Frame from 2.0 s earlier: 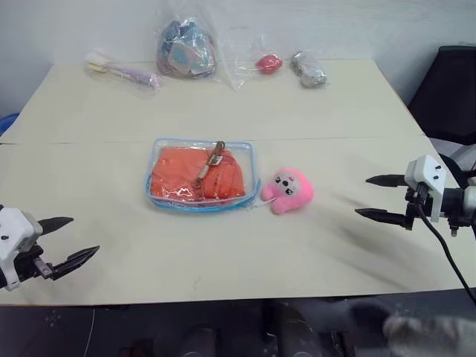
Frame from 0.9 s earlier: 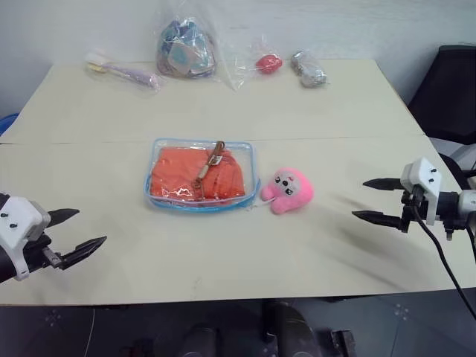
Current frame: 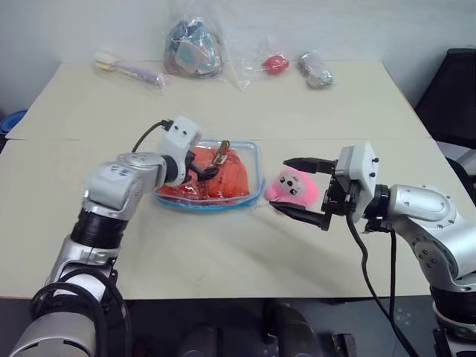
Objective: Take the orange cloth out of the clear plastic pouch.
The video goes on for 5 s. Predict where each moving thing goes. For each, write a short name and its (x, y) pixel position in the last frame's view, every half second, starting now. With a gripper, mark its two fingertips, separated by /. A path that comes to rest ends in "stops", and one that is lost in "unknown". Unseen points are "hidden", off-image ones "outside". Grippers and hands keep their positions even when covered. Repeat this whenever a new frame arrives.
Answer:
brown cord lanyard: (210, 165) (211, 161) (77, 176) (53, 202) stops
pink plush toy: (289, 190) (289, 190) (289, 190) (289, 190) (289, 190) (282, 190) (269, 230) (227, 241) (231, 242) (230, 238) (225, 240)
left gripper: (197, 155)/(219, 170) (209, 160)/(213, 163) (77, 173)/(81, 177) (59, 193)/(61, 199) (153, 191)/(169, 224) (185, 184)/(195, 221) (181, 181)/(192, 217) (188, 184)/(198, 220) (208, 205)/(216, 238) (225, 217)/(236, 244) (225, 230)/(228, 237)
right gripper: (283, 162)/(269, 203) (286, 161)/(270, 201) (273, 161)/(266, 205) (273, 160)/(265, 199) (305, 170)/(292, 197) (299, 184)/(289, 195) (288, 225)/(283, 234) (246, 231)/(241, 242) (260, 213)/(257, 237) (251, 182)/(252, 208) (247, 182)/(251, 207)

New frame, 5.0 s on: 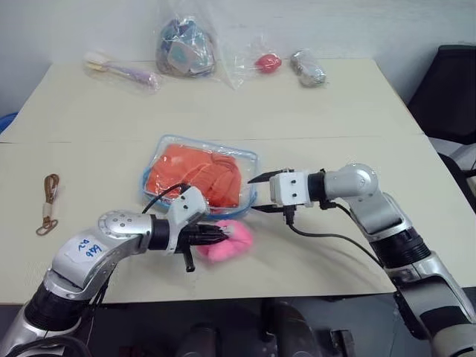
pink plush toy: (225, 240) (215, 237) (195, 232) (142, 225) (148, 239) (155, 229) (156, 230) (157, 229) (158, 227) (171, 215) (172, 210)
clear plastic pouch with blue trim: (201, 178) (204, 177) (211, 178) (228, 184) (228, 187) (232, 187) (233, 186) (234, 186) (237, 181) (242, 173) (243, 171)
orange cloth: (196, 177) (199, 176) (206, 176) (222, 184) (222, 187) (225, 187) (226, 186) (228, 186) (234, 181) (238, 176) (239, 175)
left gripper: (225, 230)/(228, 237) (215, 226)/(219, 232) (194, 221)/(198, 227) (138, 214)/(141, 220) (136, 221)/(151, 237) (111, 174)/(129, 208) (184, 190)/(187, 224) (198, 194)/(200, 217) (207, 200)/(208, 205) (215, 178)/(216, 183) (221, 178)/(222, 181)
right gripper: (247, 182)/(251, 207) (242, 192)/(246, 211) (253, 192)/(256, 200) (277, 187)/(279, 191) (277, 184)/(282, 207) (290, 180)/(289, 222) (286, 184)/(283, 226) (283, 184)/(278, 227) (282, 184)/(276, 227) (268, 198)/(266, 212) (260, 191)/(258, 199)

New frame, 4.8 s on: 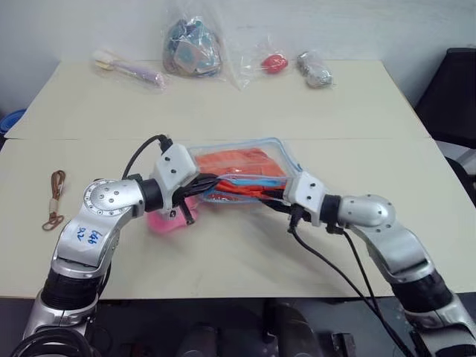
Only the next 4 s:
pink plush toy: (171, 210) (173, 210) (173, 210) (174, 211) (176, 212) (182, 211) (190, 211) stops
orange cloth: (239, 175) (239, 175) (238, 175) (236, 174) (238, 176) (250, 181) (260, 190) (302, 195) (377, 156)
left gripper: (219, 177)/(221, 180) (222, 179)/(223, 182) (226, 180)/(227, 184) (229, 181)/(230, 185) (230, 181)/(231, 184) (233, 178)/(234, 181) (232, 187)/(234, 189) (230, 189)/(232, 193) (212, 181)/(218, 204)
right gripper: (261, 192)/(259, 199) (259, 189)/(257, 198) (254, 187)/(252, 196) (247, 183)/(245, 191) (242, 184)/(241, 188) (253, 192)/(253, 194) (273, 190)/(274, 193) (321, 171)/(324, 182) (390, 138)/(394, 148)

